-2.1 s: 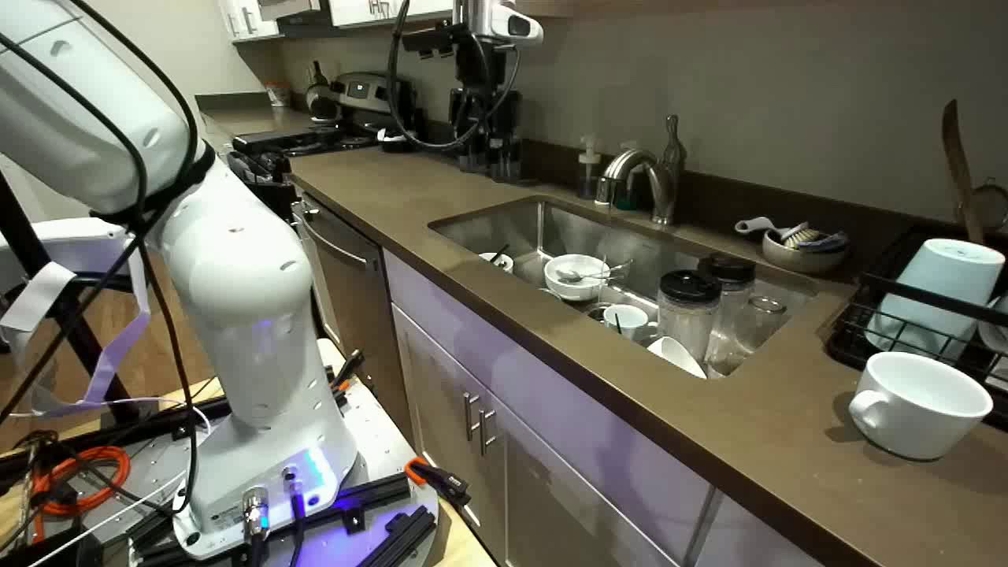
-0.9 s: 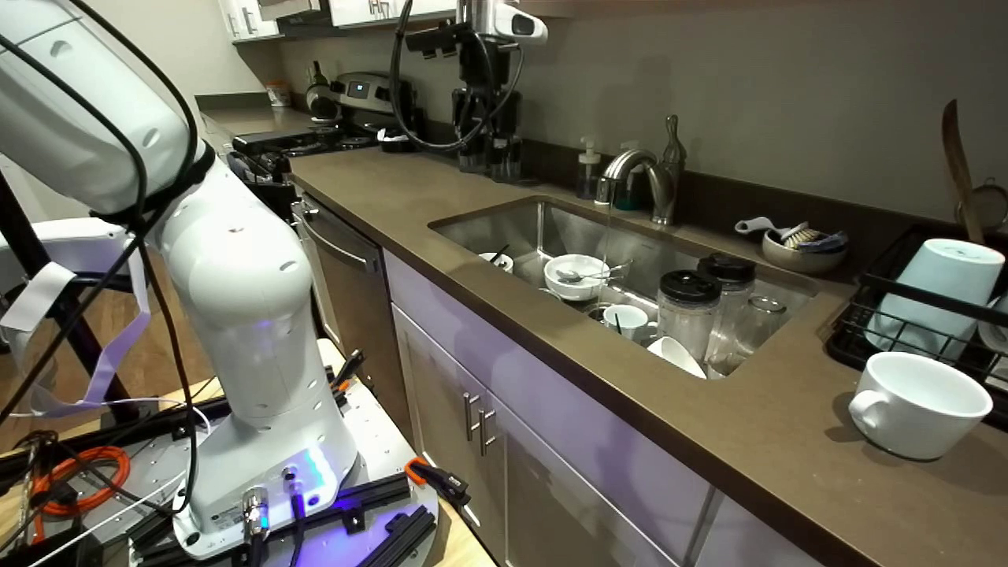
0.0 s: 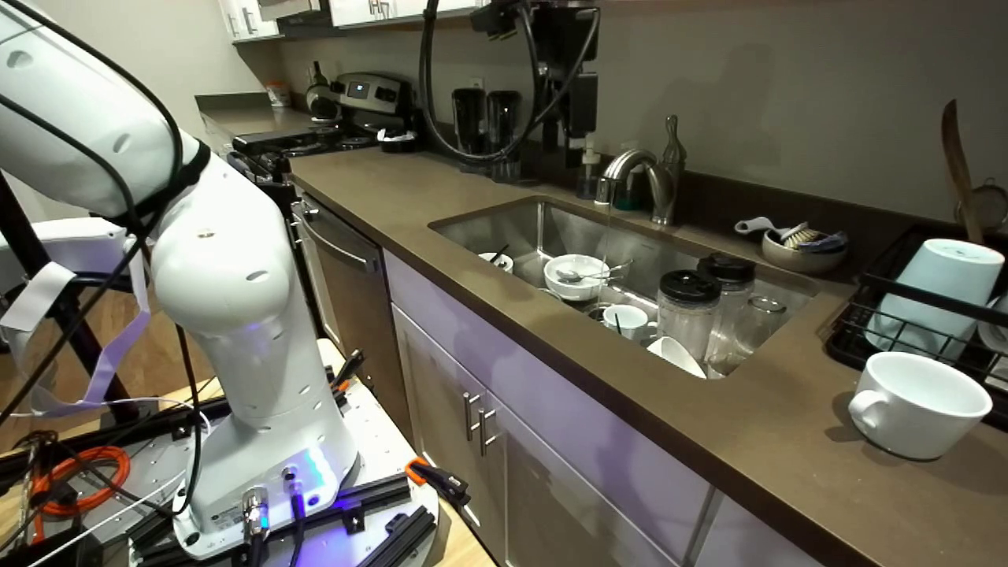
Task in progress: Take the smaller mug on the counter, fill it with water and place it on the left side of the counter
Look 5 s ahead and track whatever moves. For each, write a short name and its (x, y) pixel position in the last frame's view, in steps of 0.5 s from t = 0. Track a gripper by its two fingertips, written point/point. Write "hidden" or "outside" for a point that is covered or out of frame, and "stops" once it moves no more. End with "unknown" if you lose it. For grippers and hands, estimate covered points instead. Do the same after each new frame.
gripper: (571, 168)/(550, 153) (622, 216)/(606, 194) (660, 259)/(645, 228) (663, 259)/(648, 228) (720, 293)/(698, 254) (828, 350)/(780, 298) (855, 363)/(798, 311) (859, 366)/(802, 315) (872, 386)/(812, 335) (907, 434)/(838, 376) (895, 440)/(849, 400)

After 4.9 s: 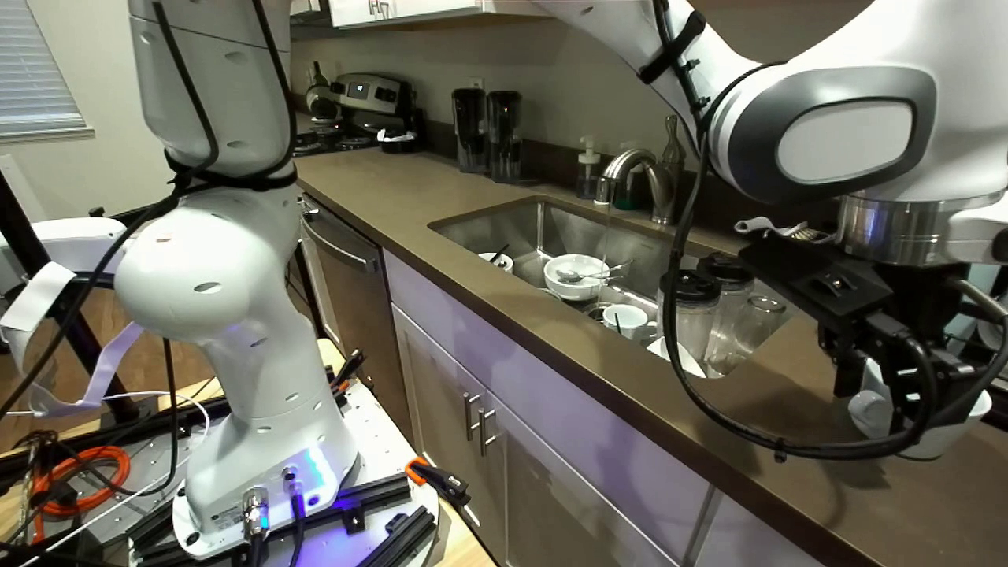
white mug: (921, 405) (921, 405) (923, 406) (933, 413) (934, 414) (904, 406) (831, 377) (782, 343) (769, 295) (741, 262) (711, 242)
gripper: (902, 444)/(848, 397) (905, 438)/(846, 389) (889, 438)/(847, 401) (871, 429)/(859, 419) (872, 430)/(860, 420) (843, 424)/(832, 413) (776, 397)/(767, 388) (738, 365)/(729, 357) (732, 316)/(723, 311) (709, 281)/(700, 277) (685, 260)/(677, 257)

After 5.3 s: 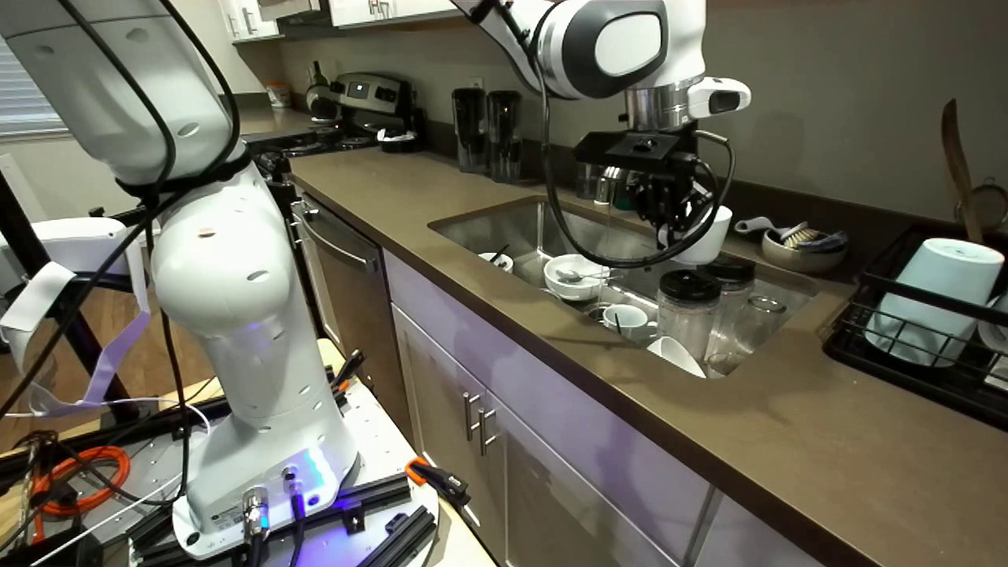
white mug: (696, 233) (682, 227) (679, 230) (661, 231) (639, 225) (629, 226) (626, 232) (623, 236) (620, 237) (613, 234) (607, 231)
gripper: (674, 251)/(666, 249) (663, 245)/(654, 243) (662, 245)/(654, 243) (645, 249)/(637, 247) (627, 240)/(619, 239) (611, 238)/(603, 236) (614, 249)/(606, 249) (621, 249)/(613, 249) (618, 246)/(610, 246) (608, 243)/(600, 243) (601, 242)/(593, 242)

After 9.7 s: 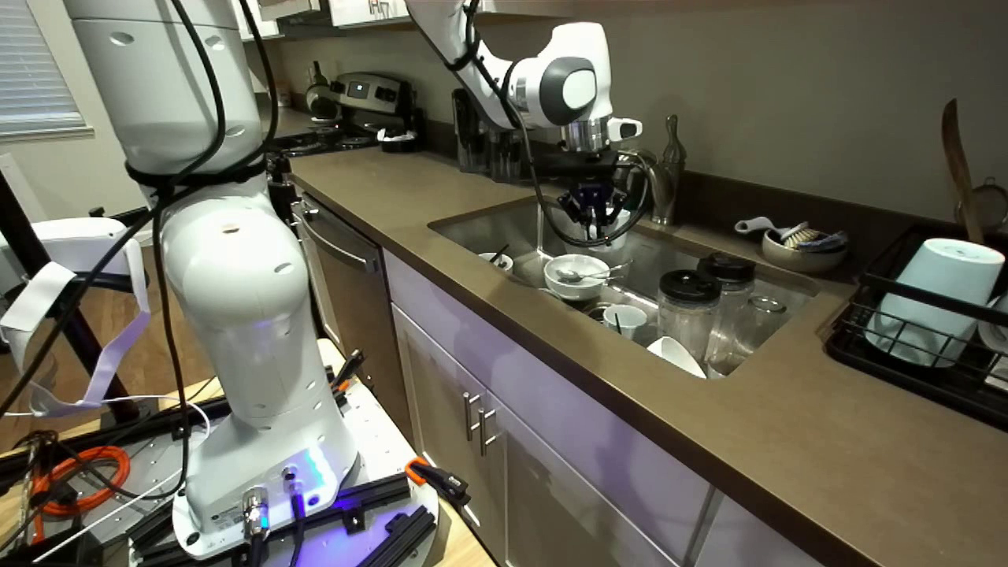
white mug: (605, 230) (605, 230) (603, 233) (593, 238) (567, 247) (548, 248) (539, 235) (530, 215) (517, 205) stops
gripper: (601, 242)/(593, 242) (601, 242)/(593, 242) (601, 242)/(593, 242) (594, 252)/(587, 251) (565, 263)/(558, 263) (545, 262)/(539, 262) (541, 246)/(534, 246) (531, 226)/(525, 227) (518, 217)/(511, 217) stops

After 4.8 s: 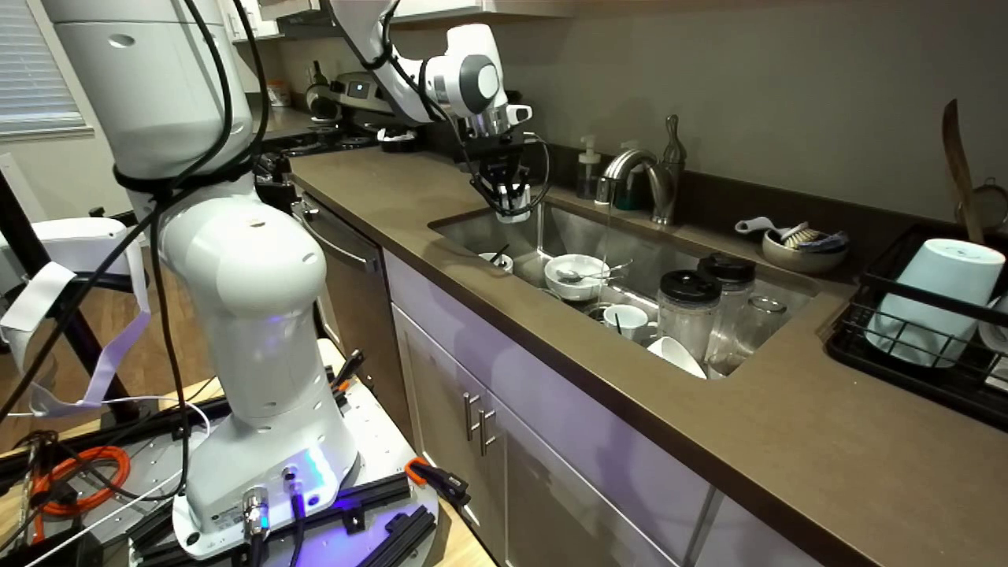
white mug: (512, 203) (512, 203) (510, 208) (508, 213) (498, 210) (487, 199) (475, 190) (461, 189) stops
gripper: (513, 214)/(506, 214) (513, 214)/(506, 214) (510, 220)/(503, 221) (509, 223)/(502, 224) (498, 221)/(492, 222) (490, 210)/(484, 211) (480, 196)/(474, 198) (468, 195)/(462, 196) (462, 196)/(457, 197) stops

